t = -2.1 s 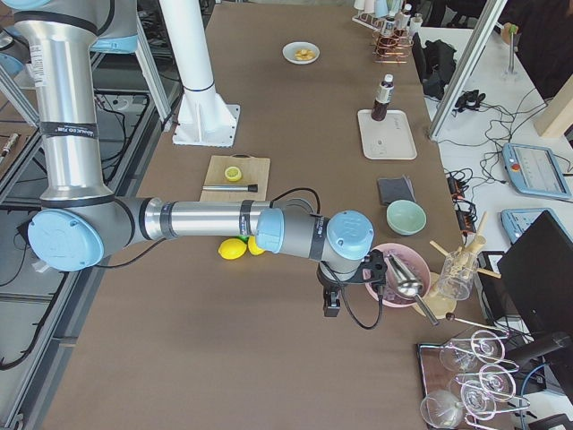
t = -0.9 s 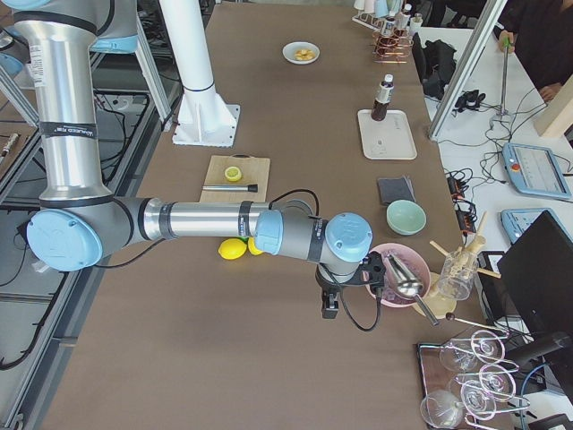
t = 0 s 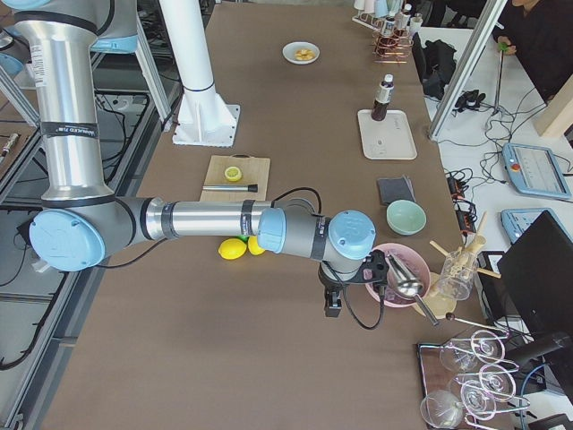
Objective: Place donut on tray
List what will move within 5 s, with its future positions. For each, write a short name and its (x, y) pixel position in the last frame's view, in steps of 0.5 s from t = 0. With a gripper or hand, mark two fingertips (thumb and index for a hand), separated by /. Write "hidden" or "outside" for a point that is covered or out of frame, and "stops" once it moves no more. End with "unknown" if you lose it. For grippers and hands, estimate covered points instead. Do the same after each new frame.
hand on the right: (509, 48)/(504, 53) (520, 50)/(516, 55) (531, 52)/(527, 57) (516, 53)/(513, 58) (509, 53)/(505, 58) (508, 52)/(504, 58) stops
robot's left gripper: outside outside outside outside outside outside (327, 4)/(325, 11) (319, 23)/(317, 29) (312, 35)/(310, 40) (311, 42)/(308, 46) (311, 44)/(309, 48)

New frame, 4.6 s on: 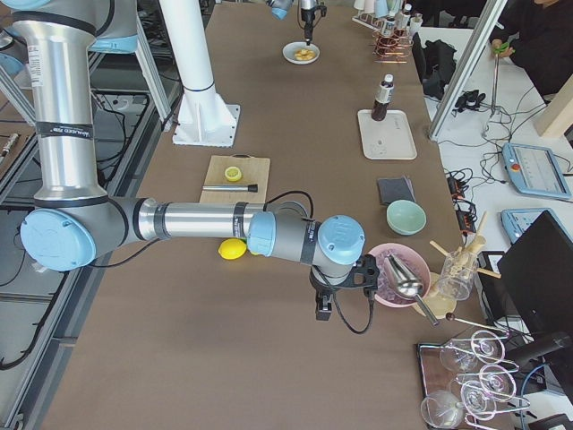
white plate with donut: (301, 53) (303, 54) (305, 55) (307, 53) (314, 50) (329, 53) (340, 59) (332, 75) (325, 91) (328, 104) (324, 107)
robot's left gripper: (311, 42)/(309, 47) (311, 46)/(310, 49) (310, 49)/(309, 50) (308, 49)/(308, 49) (314, 42)/(314, 42) (330, 43)/(330, 43) (338, 51)/(338, 51) (328, 72)/(328, 72) (321, 83)/(321, 83) (315, 90)/(316, 90) (311, 94)/(311, 94)
robot's right gripper: (320, 277)/(320, 311) (322, 277)/(321, 311) (322, 277)/(322, 311) (323, 277)/(323, 311) (328, 270)/(327, 303) (339, 233)/(339, 262) (343, 196)/(342, 222) (348, 151)/(344, 174) (335, 118)/(330, 140) (322, 101)/(315, 121) (315, 101)/(308, 119)

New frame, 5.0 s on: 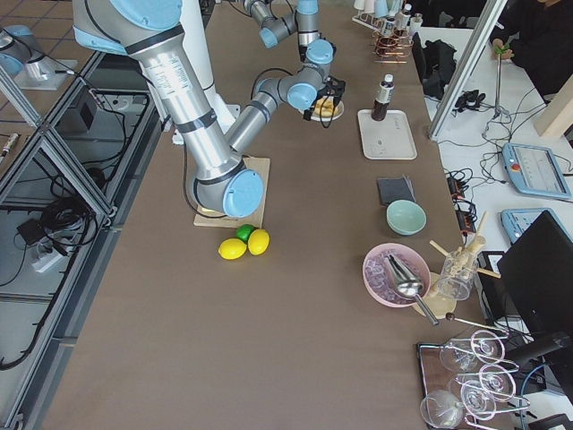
white plate with donut: (324, 107) (323, 106) (323, 105) (322, 106) (322, 107) (322, 106) (322, 106) (323, 106) (325, 106) (325, 109) (340, 113)
robot's left gripper: (311, 94)/(311, 94) (309, 93)/(310, 94) (309, 93)/(309, 93) (309, 93)/(309, 93) (309, 93)/(310, 93) (309, 93)/(310, 93) (309, 93)/(310, 93) (309, 93)/(310, 93) (308, 91)/(312, 93) (310, 83)/(317, 86) (321, 66)/(329, 68)
robot's right gripper: (315, 101)/(308, 119) (314, 107)/(309, 121) (312, 114)/(312, 117) (313, 115)/(312, 118) (316, 108)/(311, 122) (316, 108)/(311, 123) (315, 113)/(312, 120) (314, 116)/(314, 117) (315, 116)/(315, 117) (315, 119)/(315, 120) (315, 122)/(315, 123)

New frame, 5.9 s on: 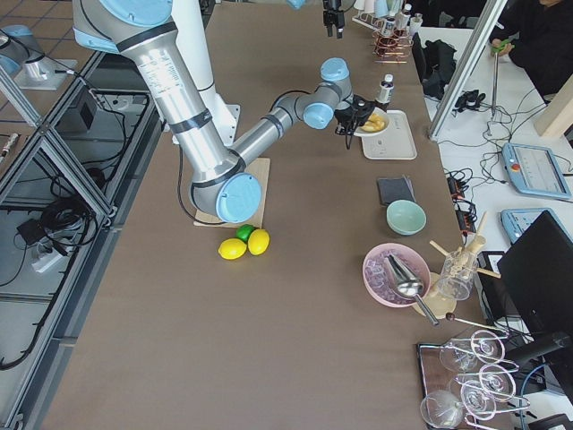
white plate with donut: (367, 122) (381, 127) (394, 131) (393, 135) stops
robot's left gripper: (331, 38)/(340, 40) (335, 37)/(343, 39) (339, 36)/(346, 39) (340, 36)/(347, 38) (340, 35)/(348, 37) (340, 31)/(348, 33) (342, 29)/(349, 31) (345, 20)/(350, 23) outside/(346, 3) outside outside
robot's right gripper: (351, 134)/(351, 134) (375, 138)/(374, 139) (382, 142)/(381, 143) (381, 146)/(380, 148) (387, 137)/(379, 149) (377, 144)/(367, 162) (353, 175)/(351, 193) (338, 214)/(346, 232) (326, 260)/(337, 286) (315, 276)/(322, 306) (316, 285)/(321, 318)

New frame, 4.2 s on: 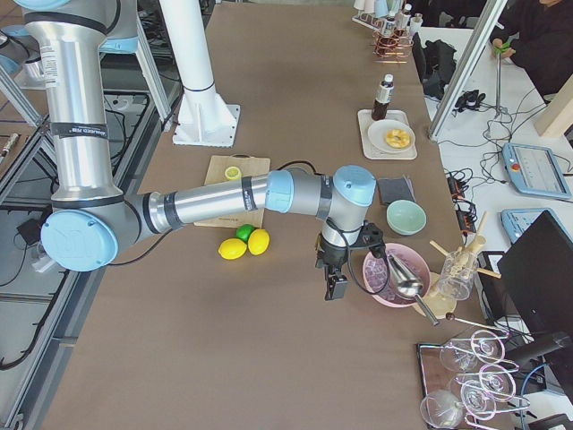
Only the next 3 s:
robot's right gripper: (320, 268)/(329, 297) (315, 282)/(321, 314) (315, 287)/(318, 320) (309, 290)/(312, 324) (311, 289)/(313, 323) (314, 286)/(316, 320) (314, 285)/(316, 319)

